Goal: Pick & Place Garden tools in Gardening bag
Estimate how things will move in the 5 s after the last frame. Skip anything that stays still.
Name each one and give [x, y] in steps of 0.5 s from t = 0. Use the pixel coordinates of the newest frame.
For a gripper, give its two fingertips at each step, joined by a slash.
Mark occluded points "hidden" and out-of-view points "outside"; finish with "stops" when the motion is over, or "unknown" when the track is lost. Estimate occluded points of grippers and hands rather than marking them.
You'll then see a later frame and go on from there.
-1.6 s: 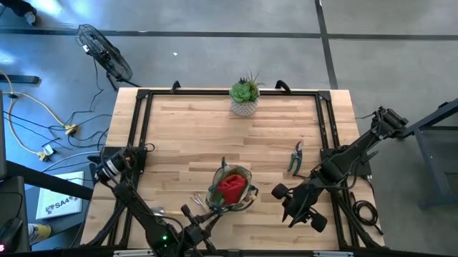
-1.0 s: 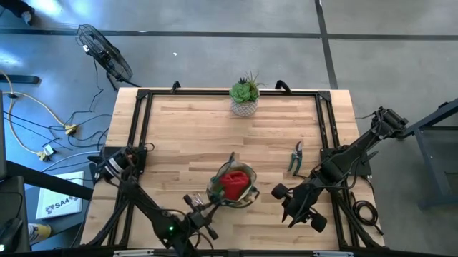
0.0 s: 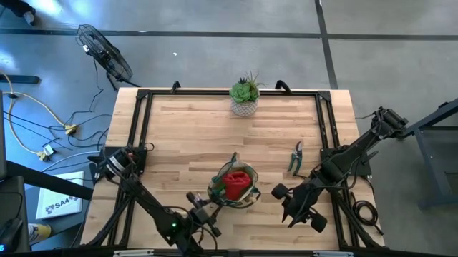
robot's left gripper: [221, 196]/[225, 202] [217, 193]/[222, 199] [210, 181]/[215, 188] [209, 179]/[214, 186] [211, 189]/[215, 197] [212, 178]/[216, 185] [216, 178]/[220, 185] stops
robot's right gripper: [288, 227]/[283, 223] [288, 226]/[284, 222] [270, 204]/[267, 199] [288, 174]/[285, 170] [289, 171]/[287, 167] [293, 172]/[289, 164] [294, 169]/[290, 163] [293, 168]/[289, 163] [291, 165]/[290, 164] [298, 159]/[298, 158] [281, 177]/[280, 176]

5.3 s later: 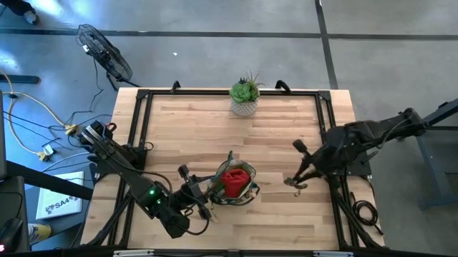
green pruning shears: [295, 183] [282, 165] [272, 168] [267, 167] [264, 167] [262, 168] [259, 169] [257, 169] [251, 168] [246, 167] [246, 168]
robot's right gripper: [295, 182]/[293, 181] [285, 159]/[284, 157] [272, 163]/[271, 162] [266, 159]/[265, 158] [263, 161]/[262, 160] [264, 161]/[263, 160] [262, 169]/[261, 168] [255, 161]/[254, 160] [249, 158]/[248, 157] [244, 163]/[243, 162] [242, 164]/[242, 163]

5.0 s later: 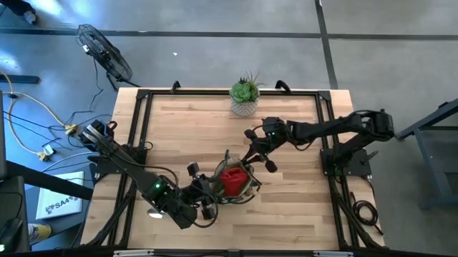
robot's left gripper: [222, 179]/[225, 187] [222, 180]/[225, 188] [222, 183]/[225, 190] [222, 183]/[225, 191] [222, 192]/[223, 200] [214, 214]/[214, 222] [187, 225]/[189, 231] [169, 217]/[172, 222] [178, 212]/[179, 218] [179, 209]/[179, 215] [180, 209]/[180, 213]
robot's right gripper: [242, 164]/[242, 163] [243, 165]/[241, 162] [243, 166]/[239, 155] [249, 160]/[244, 145] [258, 158]/[252, 142] [265, 172]/[257, 157] [267, 173]/[258, 159] [268, 175]/[259, 161] [265, 176]/[257, 162] [267, 182]/[257, 168] [266, 181]/[256, 168]

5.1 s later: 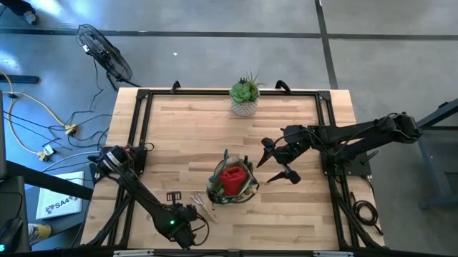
wooden-handled trowel: hidden [184, 217] [220, 221] [233, 208] [239, 200] [234, 199] [228, 197] [221, 193] [220, 187] [222, 179] [224, 172]
robot's left gripper: [179, 210]/[180, 213] [181, 210]/[182, 213] [228, 214]/[229, 218] [245, 197]/[247, 201] [245, 195]/[248, 198] [240, 197]/[242, 200] [230, 192]/[232, 195] [219, 187]/[221, 189] [220, 180]/[222, 183] [220, 173]/[223, 175] [222, 165]/[224, 168]
robot's right gripper: [266, 181]/[256, 168] [271, 187]/[261, 173] [277, 188]/[266, 174] [283, 196]/[270, 183] [286, 199]/[273, 186] stops

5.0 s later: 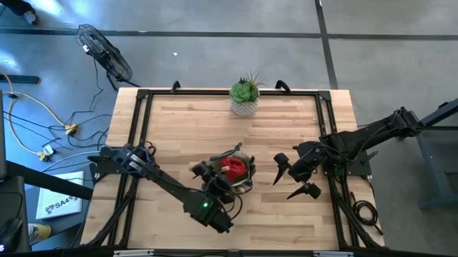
wooden-handled trowel: [224, 172] [225, 175] [225, 182] [226, 180] [227, 178] [228, 177] [228, 178] [229, 179] [229, 181] [226, 182] [224, 181]
robot's left gripper: [222, 165]/[224, 168] [220, 169]/[222, 171] [224, 177]/[227, 179] [228, 171]/[231, 173] [228, 171]/[231, 173] [229, 170]/[232, 172] [230, 171]/[232, 173] [229, 172]/[232, 174] [230, 174]/[233, 176] [226, 175]/[231, 178] [223, 175]/[226, 177]

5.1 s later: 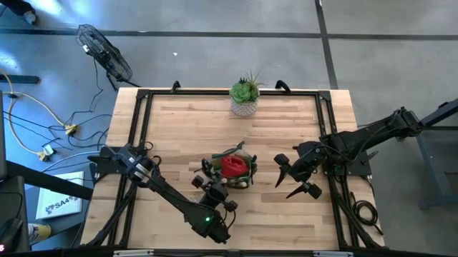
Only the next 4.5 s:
robot's left gripper: [223, 175]/[226, 177] [223, 175]/[226, 177] [217, 173]/[220, 175] [216, 171]/[223, 176] [223, 172]/[229, 178] [230, 164]/[236, 171] [229, 148]/[236, 155] [210, 178]/[210, 178] [199, 210]/[199, 210] [215, 209]/[215, 209]

